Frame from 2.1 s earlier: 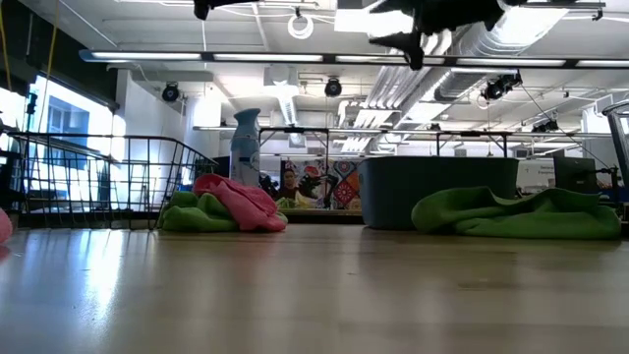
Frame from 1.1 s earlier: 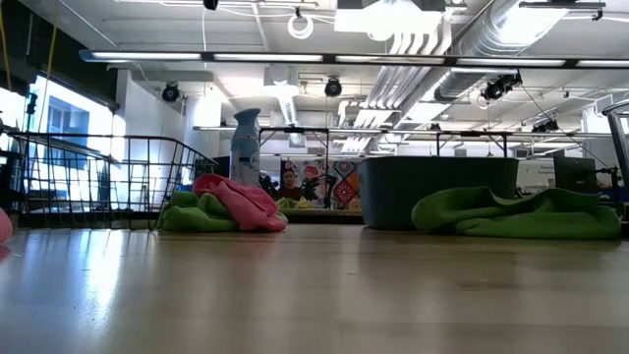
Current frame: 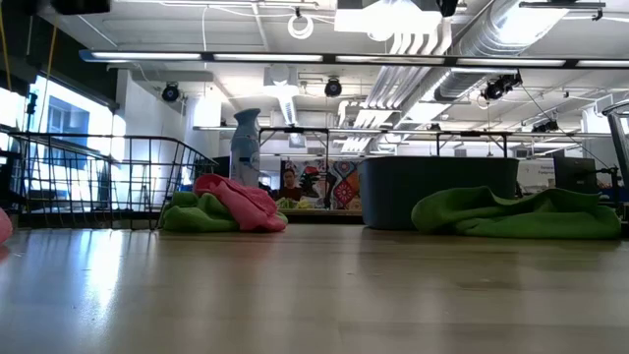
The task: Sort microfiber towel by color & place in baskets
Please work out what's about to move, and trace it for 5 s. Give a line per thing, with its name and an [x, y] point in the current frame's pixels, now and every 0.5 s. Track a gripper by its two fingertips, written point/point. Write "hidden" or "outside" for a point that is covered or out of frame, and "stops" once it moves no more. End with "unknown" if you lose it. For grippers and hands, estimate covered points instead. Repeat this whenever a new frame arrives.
blue microfiber towel: hidden hidden hidden hidden hidden hidden [18, 71] [175, 54] [322, 47] [331, 40] [330, 36]
robot's left gripper: [20, 5]/outside outside outside outside outside outside outside outside outside outside outside

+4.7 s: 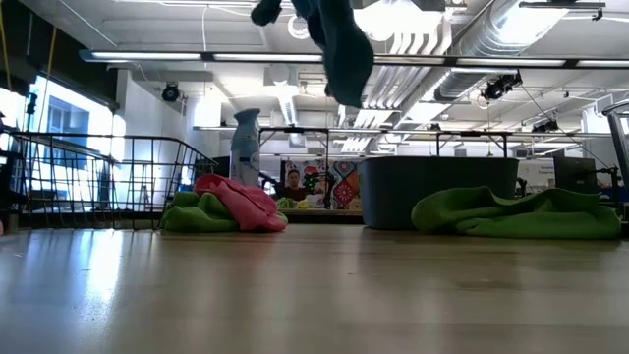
blue microfiber towel: [334, 37] [327, 35] [345, 35] [357, 34] [350, 37] [346, 41] [366, 38] [422, 41] [491, 61] [444, 41] [428, 65]
robot's left gripper: outside outside outside outside outside outside outside outside [245, 9]/outside stops
robot's right gripper: outside outside outside outside outside outside outside outside [467, 8]/[467, 8] outside [420, 41]/[420, 41]

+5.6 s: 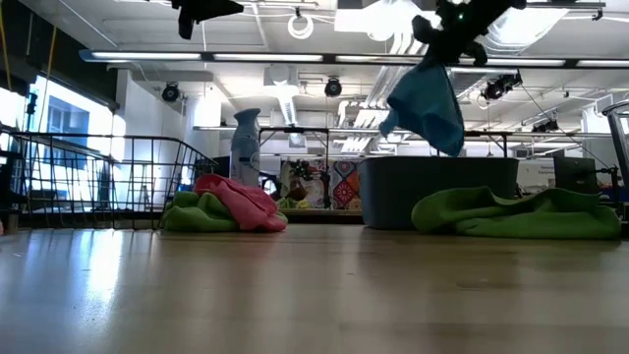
blue microfiber towel: [428, 108] [448, 146] [456, 159] [452, 179] hidden hidden hidden hidden hidden hidden hidden
robot's left gripper: [244, 9]/outside [244, 9]/outside [244, 10]/outside [243, 15]/[245, 5] [241, 22]/[244, 13] [242, 21]/[244, 12] [242, 21]/[244, 12] [241, 22]/[244, 12] [241, 22]/[244, 12] [240, 25]/[243, 16] [244, 32]/[247, 23]
robot's right gripper: [420, 71]/[420, 71] [427, 114]/[427, 114] [429, 139]/[429, 139] [421, 169]/[421, 169] [417, 195]/[417, 195] [416, 214]/[416, 214] [407, 209]/[420, 212] [394, 168]/[410, 172] [406, 137]/[414, 140] [408, 171]/[409, 171] [433, 190]/[433, 190]

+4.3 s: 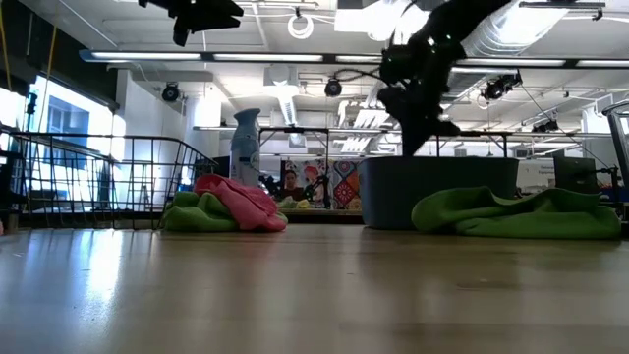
robot's left gripper: [241, 24]/[243, 15] [241, 26]/[244, 17] [249, 41]/[253, 32] [253, 29]/[256, 20] [253, 27]/[256, 18] stops
robot's right gripper: [405, 156]/[406, 156] [418, 176]/[418, 176] [450, 211]/[450, 211] [436, 196]/[436, 196] [414, 130]/[414, 130] [433, 55]/[434, 55] [436, 31]/[440, 48] [429, 43]/[425, 66] [506, 143]/[504, 146] [514, 193]/[541, 189] [511, 197]/[538, 192]

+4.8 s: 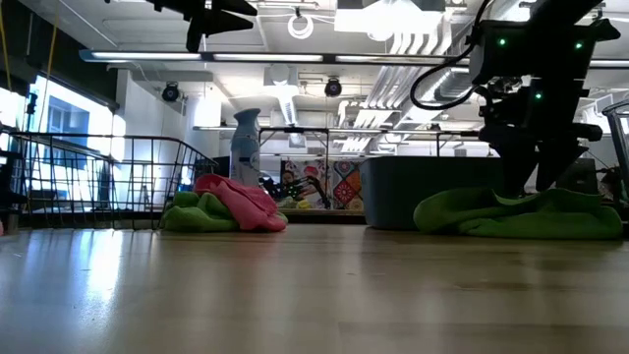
green microfiber towel: [517, 214] [517, 215] [518, 216] [530, 217] [541, 203] [473, 143] [386, 72] [331, 27] [323, 21] [321, 13] [327, 7]
robot's left gripper: [254, 25]/[257, 15] [254, 25]/[257, 15] [254, 25]/[257, 15] [254, 25]/[257, 14] [251, 18]/[254, 7] outside outside outside outside outside outside
robot's right gripper: [510, 195]/[538, 190] [511, 212]/[536, 204] [522, 239]/[542, 228] [542, 238]/[543, 237] [565, 212]/[565, 212] [463, 100]/[463, 100] [374, 35]/[374, 35] outside outside outside outside

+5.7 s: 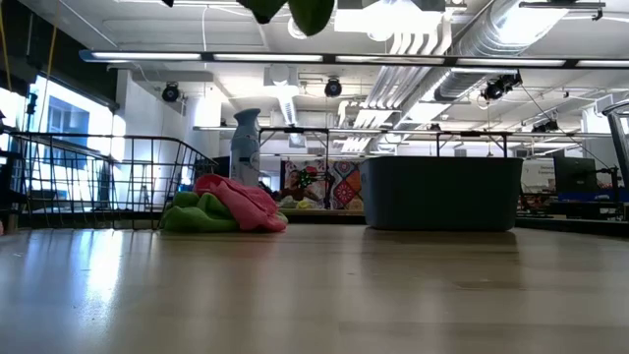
green microfiber towel: [293, 8] [252, 19] [229, 24] [218, 40] [213, 46] [212, 57] [186, 84] [135, 134] [135, 168] [145, 197] [146, 204]
robot's left gripper: outside outside outside [227, 26]/[228, 23] [219, 30]/[220, 27] [222, 44]/[224, 41] [193, 68]/[196, 66] [162, 131]/[165, 132] [163, 163]/[167, 163] [157, 150]/[164, 152] [171, 128]/[183, 124]
robot's right gripper: outside outside outside outside/[430, 2] [475, 50]/[476, 68] [442, 46]/[445, 68] [421, 61]/[425, 81] [408, 44]/[412, 67] [406, 47]/[413, 69] [401, 41]/[408, 63] [401, 43]/[408, 63]

